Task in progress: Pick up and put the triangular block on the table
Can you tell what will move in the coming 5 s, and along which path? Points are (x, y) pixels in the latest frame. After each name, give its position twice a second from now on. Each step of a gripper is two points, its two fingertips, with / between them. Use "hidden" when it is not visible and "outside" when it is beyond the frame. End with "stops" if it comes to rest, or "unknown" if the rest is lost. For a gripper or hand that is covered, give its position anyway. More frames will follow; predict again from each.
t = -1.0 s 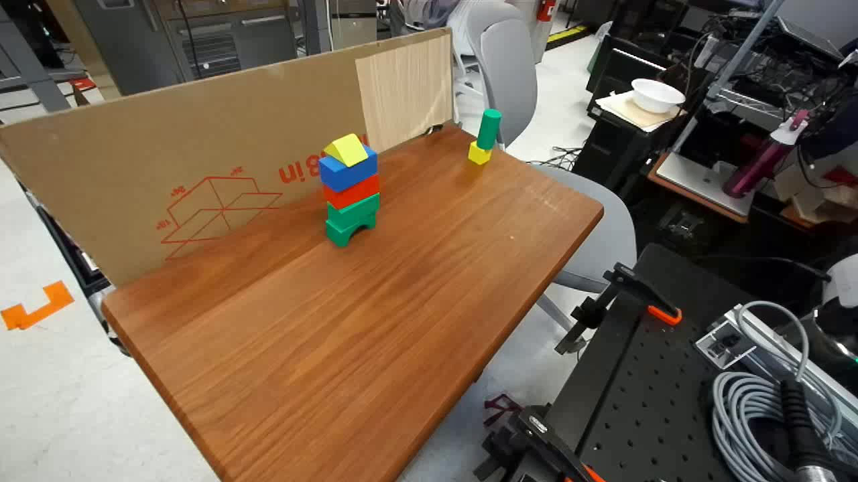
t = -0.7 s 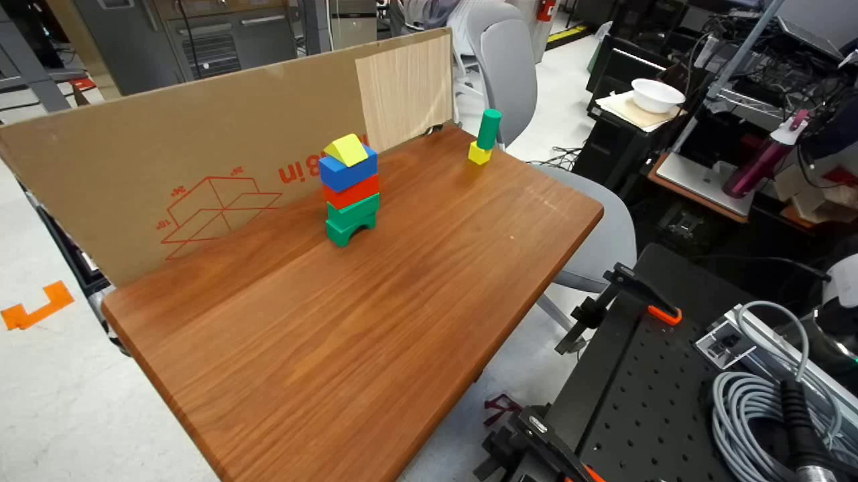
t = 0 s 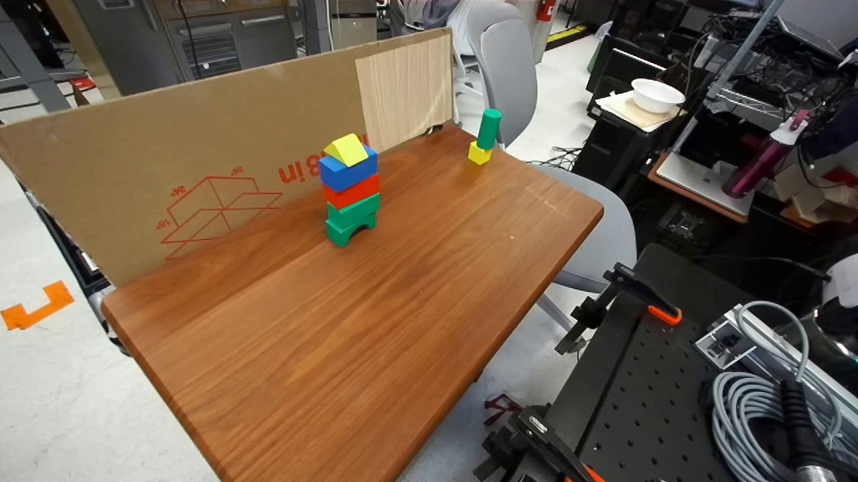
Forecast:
gripper: outside outside (735, 41)/(697, 62) (576, 98)/(524, 122) (469, 101)/(406, 122) (400, 110)/(333, 131) (363, 109)/(293, 130) (359, 128)/(292, 151) (360, 134)/(294, 158) (363, 133)/(297, 157) (357, 141)/(307, 160)

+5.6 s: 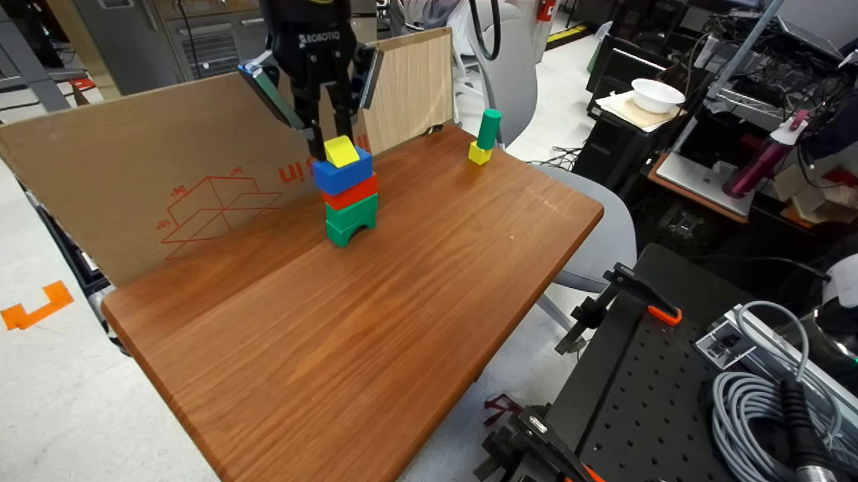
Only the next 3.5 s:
yellow triangular block: (339, 150) (355, 134) (411, 123) (483, 168) (494, 213) (493, 224) stops
gripper: (346, 147)/(323, 156) (356, 131)/(333, 138) (420, 112)/(400, 118) (491, 166)/(475, 173) (498, 217)/(483, 225) (498, 217)/(480, 228) (500, 175)/(458, 197) (508, 76)/(454, 92)

